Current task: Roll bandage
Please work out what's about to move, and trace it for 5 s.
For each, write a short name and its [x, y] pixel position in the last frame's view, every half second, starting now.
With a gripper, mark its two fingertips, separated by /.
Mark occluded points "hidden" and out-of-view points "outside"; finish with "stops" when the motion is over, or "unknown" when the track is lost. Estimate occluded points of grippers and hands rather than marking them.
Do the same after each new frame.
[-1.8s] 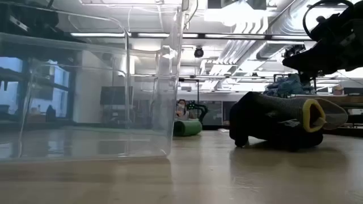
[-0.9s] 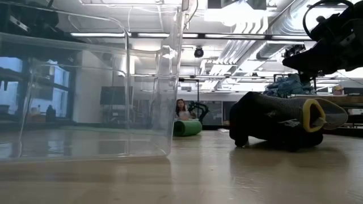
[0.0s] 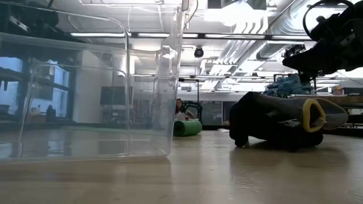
clear plastic bin: [79, 79] [79, 79] [79, 79] [79, 79] [79, 79] [79, 79] [79, 79] [79, 79] [79, 79] [79, 79] [97, 72]
robot's left gripper: [85, 40]/[85, 40] [85, 40]/[85, 40] [87, 1]/[87, 1] outside [168, 11]/[168, 11] [140, 45]/[140, 45] [112, 18]/[112, 18] [44, 19]/outside outside [59, 49]/[53, 31] [73, 51]/[73, 49]
robot's right gripper: [282, 65]/[282, 65] [282, 65]/[282, 65] [282, 65]/[282, 65] [282, 65]/[282, 65] [278, 46]/[278, 46] [247, 29]/[247, 29] [206, 73]/[206, 73] [215, 59]/[215, 59] [216, 55]/[216, 55] [216, 56]/[216, 56] [215, 49]/[215, 49]

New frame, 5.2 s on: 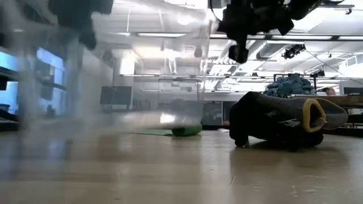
clear plastic bin: [109, 67] [145, 37] [171, 48] [174, 42] [185, 50] [198, 61] [198, 92] [198, 103] stops
robot's left gripper: [94, 37]/[94, 34] [125, 23]/[125, 22] [147, 19]/[148, 18] [150, 16]/[151, 16] [154, 12]/[155, 11] [143, 10]/[147, 8] outside outside outside [114, 4]/[117, 1] [113, 18]/[115, 14]
robot's right gripper: [211, 27]/[211, 27] outside outside [207, 6]/[212, 6] [204, 24]/[208, 24] [220, 46]/[221, 46] [223, 93]/[223, 93] [225, 99]/[227, 100] [226, 82]/[234, 82] [221, 53]/[231, 56] [192, 96]/[206, 104]

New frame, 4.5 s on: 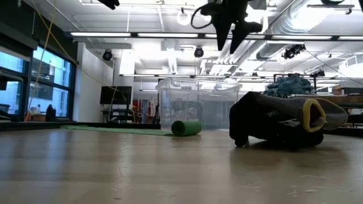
clear plastic bin: [199, 104] [199, 104] [199, 104] [201, 105] [202, 105] [198, 103] [192, 102] [186, 101] [179, 100] stops
green bandage roll: [162, 130] [162, 130] [162, 130] [162, 130] [164, 130] [163, 131] [166, 130] [172, 125] [177, 121] [177, 121] [181, 124]
robot's left gripper: [114, 4]/[117, 1] [113, 18]/[115, 14] [114, 18]/[116, 13] [114, 18]/[116, 13] [114, 18]/[116, 13] [114, 18]/[117, 13] [113, 19]/[116, 14] [110, 36]/[114, 29] [95, 74]/[99, 70] [96, 117]/[100, 117] [90, 132]/[92, 133]
robot's right gripper: [221, 53]/[231, 56] [192, 96]/[206, 104] [183, 115]/[196, 123] [182, 123]/[196, 131] [190, 129]/[193, 131] [189, 130]/[189, 130] [217, 128]/[218, 128] [217, 108]/[218, 108] [213, 101]/[213, 101] [211, 101]/[211, 101] [225, 106]/[225, 106]

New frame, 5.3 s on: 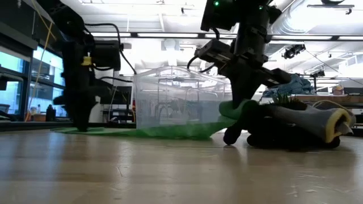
clear plastic bin: [179, 100] [180, 99] [184, 98] [194, 97] [206, 94] stops
green bandage roll: [181, 125] [167, 122] [177, 127] [184, 131] [179, 128] [176, 123] [179, 122] [179, 115] [209, 126] [226, 133] [221, 132]
black and grey work glove with yellow cuff: [289, 126] [289, 126] [291, 128] [301, 132] [326, 137] [337, 138] stops
robot's left gripper: [76, 128]/[76, 128] [72, 125]/[72, 125] [101, 118]/[101, 118] [85, 125]/[86, 125] [45, 122]/[45, 122] [45, 117]/[45, 117] [58, 113]/[58, 113] [75, 91]/[75, 91] [85, 100]/[92, 91] [75, 125]/[79, 122] [40, 131]/[40, 131]
robot's right gripper: [241, 109]/[241, 109] [246, 103]/[246, 103] [256, 110]/[256, 110] [279, 127]/[279, 127] [345, 129]/[346, 129] [326, 107]/[326, 107] [328, 107]/[328, 107] [329, 107]/[329, 107] [329, 107]/[329, 107] [329, 108]/[329, 108] [341, 108]/[341, 108]

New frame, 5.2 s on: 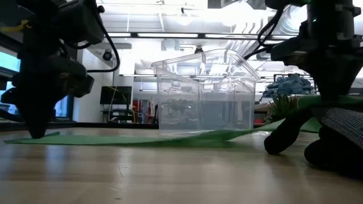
clear plastic bin: [206, 94] [206, 94] [207, 94] [207, 93] [201, 95] [192, 98] stops
green bandage roll: [218, 131] [221, 131] [213, 137] [210, 139] [209, 139] [206, 139] [203, 140] stops
robot's left gripper: [32, 130]/[32, 130] [33, 131]/[33, 131] [40, 130]/[41, 130] [37, 131]/[37, 131] [38, 131]/[38, 131] [33, 131]/[33, 131] [16, 131]/[16, 131] [18, 126]/[18, 126] [9, 121]/[11, 121] [80, 88]/[82, 87] [83, 101]/[85, 100]
robot's right gripper: [333, 108]/[333, 108] [331, 108]/[340, 108] [334, 108]/[353, 107] [294, 77]/[312, 82] [234, 68]/[234, 68] [212, 68]/[212, 68] [234, 77]/[234, 77] [233, 76]/[233, 76] [236, 77]/[236, 77] [325, 95]/[325, 95] [349, 132]/[349, 132]

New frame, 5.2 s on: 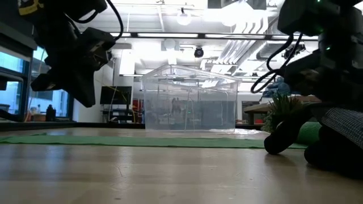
green bandage roll: [202, 140] [199, 139] [190, 139] [189, 139] [188, 139] [188, 139] [187, 139] [180, 139] [166, 139] [162, 139] [162, 139]
robot's left gripper: [89, 100]/[90, 98] [91, 99]/[92, 98] [93, 99]/[95, 98] [86, 114]/[87, 112] [66, 133]/[66, 133] [64, 135]/[64, 135] [57, 136]/[57, 136] [57, 136]/[57, 136] [55, 136]/[55, 136] [49, 136]/[49, 136] [49, 136]/[49, 136]
robot's right gripper: [343, 138]/[343, 138] [316, 141]/[316, 141] [259, 112]/[259, 112] [283, 103]/[283, 103] [297, 110]/[297, 110] [318, 130]/[318, 130] [306, 148]/[306, 148] [265, 129]/[265, 129] [222, 85]/[222, 85] [268, 131]/[268, 131] [245, 147]/[245, 147]

